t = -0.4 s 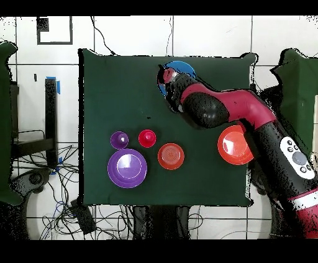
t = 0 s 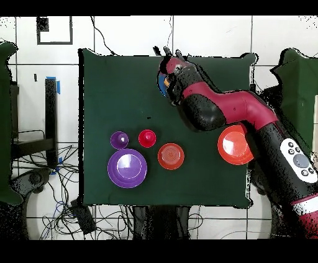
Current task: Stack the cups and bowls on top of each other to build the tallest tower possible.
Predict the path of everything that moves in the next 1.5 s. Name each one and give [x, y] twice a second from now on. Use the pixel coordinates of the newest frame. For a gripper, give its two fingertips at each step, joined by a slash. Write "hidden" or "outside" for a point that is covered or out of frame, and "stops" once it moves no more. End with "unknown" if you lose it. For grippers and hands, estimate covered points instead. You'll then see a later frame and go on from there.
robot gripper: [166, 48]/[178, 51] [165, 33]/[178, 36] [160, 41]/[174, 44] [158, 45]/[171, 48]

